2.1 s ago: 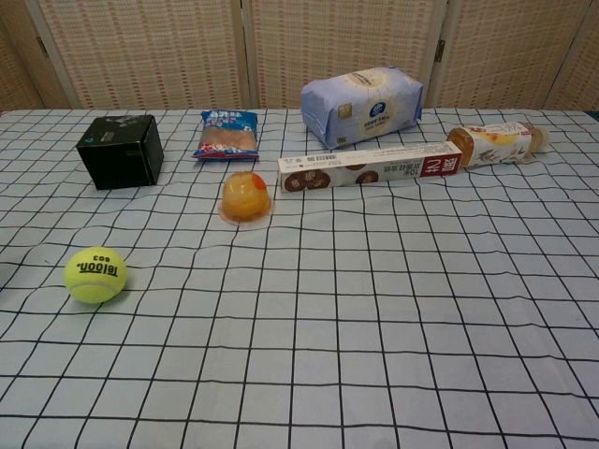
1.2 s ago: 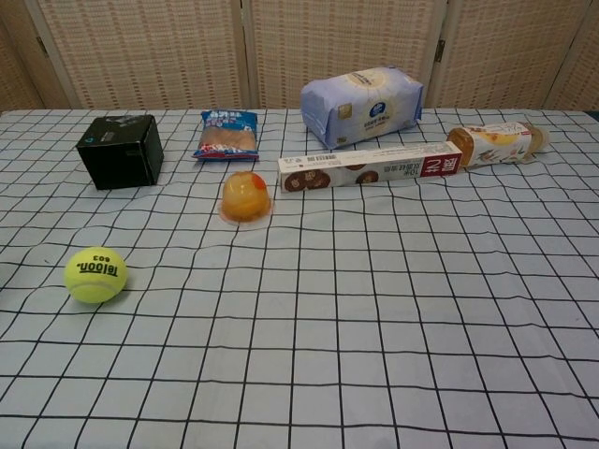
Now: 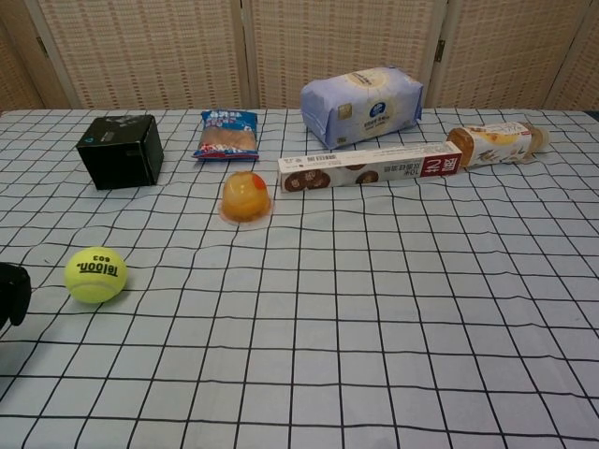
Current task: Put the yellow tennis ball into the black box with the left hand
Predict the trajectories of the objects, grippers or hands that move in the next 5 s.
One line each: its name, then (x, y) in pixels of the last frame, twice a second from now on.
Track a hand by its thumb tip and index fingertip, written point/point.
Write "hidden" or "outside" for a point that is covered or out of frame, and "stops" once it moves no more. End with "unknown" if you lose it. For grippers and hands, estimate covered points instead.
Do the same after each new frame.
yellow tennis ball: (95, 275) (95, 275) (97, 273) (103, 261) (114, 247) (122, 238) (122, 238) (122, 237) (124, 232) (129, 224) (129, 220)
black five-fingered robot hand: (0, 335)/(17, 324) (21, 340)/(55, 330) (48, 341)/(80, 331) (64, 329)/(91, 322) (77, 313)/(102, 306) (87, 297)/(108, 291) (96, 296)/(115, 287) (105, 294)/(144, 263) (117, 292)/(152, 263) (130, 277)/(165, 249) (129, 276)/(164, 250)

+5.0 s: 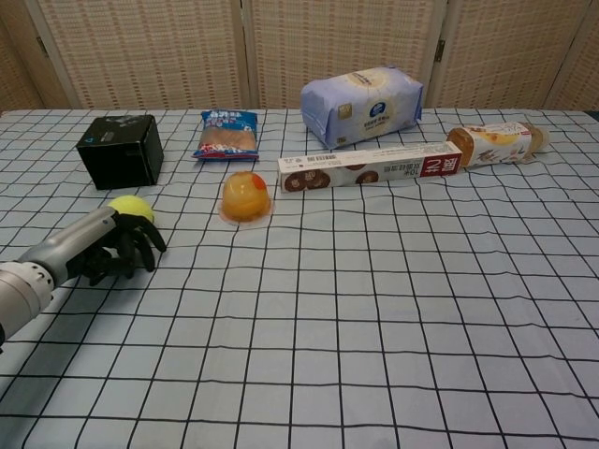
yellow tennis ball: (129, 220) (133, 211) (138, 201) (141, 194) (143, 188) (143, 183) (144, 179) (140, 174) (140, 171) stops
black five-fingered robot hand: (129, 276)/(164, 250) (134, 259)/(168, 236) (142, 245)/(177, 224) (146, 235)/(178, 214) (149, 225)/(178, 207) (150, 221)/(176, 199) (150, 218)/(176, 185) (148, 210)/(172, 179) (146, 202)/(169, 177) (150, 199)/(171, 174) (157, 202)/(174, 178)

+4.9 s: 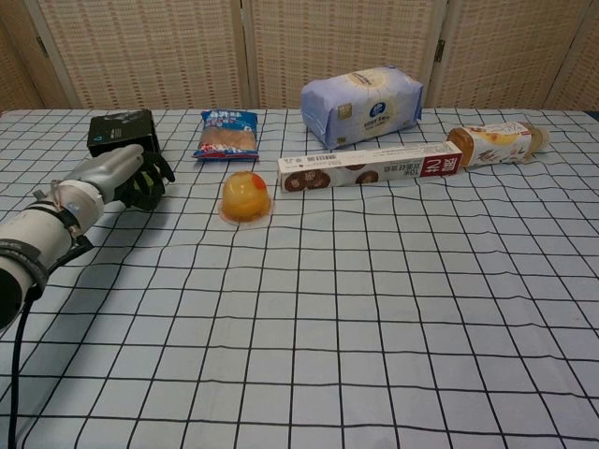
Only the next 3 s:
black five-fingered robot hand: (154, 203)/(172, 181) (168, 199)/(179, 169) (168, 199)/(177, 166) (163, 197)/(174, 160) (153, 191)/(167, 153) (89, 179)/(114, 147) outside

